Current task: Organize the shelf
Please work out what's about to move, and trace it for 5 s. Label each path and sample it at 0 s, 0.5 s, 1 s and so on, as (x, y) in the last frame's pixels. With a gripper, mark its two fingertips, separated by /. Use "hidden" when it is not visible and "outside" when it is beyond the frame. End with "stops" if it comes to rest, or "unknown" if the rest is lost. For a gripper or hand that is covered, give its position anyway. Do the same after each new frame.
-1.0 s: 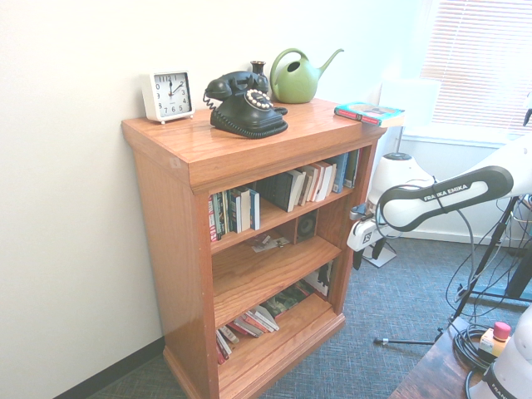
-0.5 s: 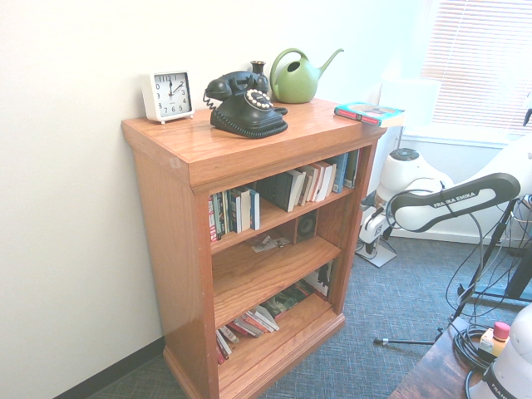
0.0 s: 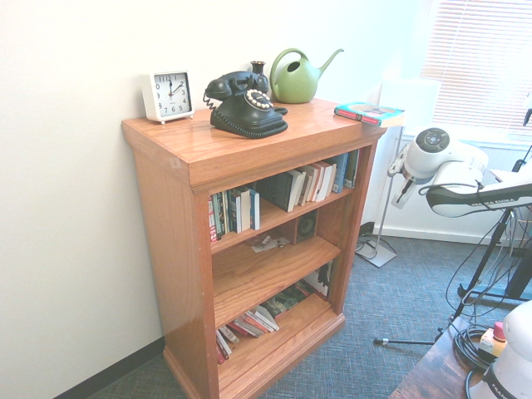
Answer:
teal and red book: (369, 114) (369, 114) (369, 114) (369, 114) (369, 114) (370, 112) (373, 109) (387, 101) (400, 132) (384, 171) (346, 201)
robot gripper: (394, 204)/(407, 186) (392, 181)/(405, 160) (389, 158)/(402, 133) (378, 146)/(391, 118) (371, 139)/(384, 112) (372, 132)/(383, 110) (377, 123)/(384, 109) (390, 111)/(396, 101) (402, 139)/(409, 132) (388, 179)/(397, 173) (351, 207)/(360, 202)

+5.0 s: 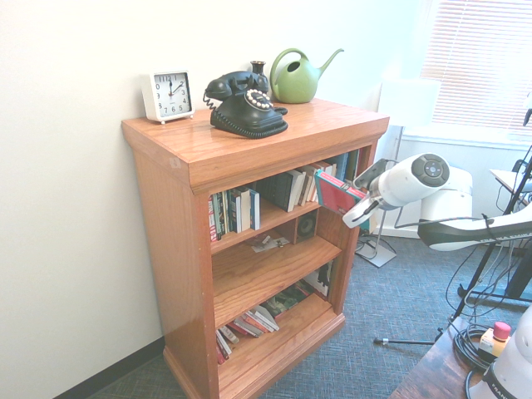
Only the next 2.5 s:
teal and red book: (346, 201) (304, 204) (282, 204) (272, 206) (263, 204) (260, 203)
robot gripper: (351, 207)/(360, 202) (310, 210)/(319, 205) (285, 208)/(294, 204) (273, 211)/(282, 207) (262, 209)/(272, 205) (255, 208)/(273, 200)

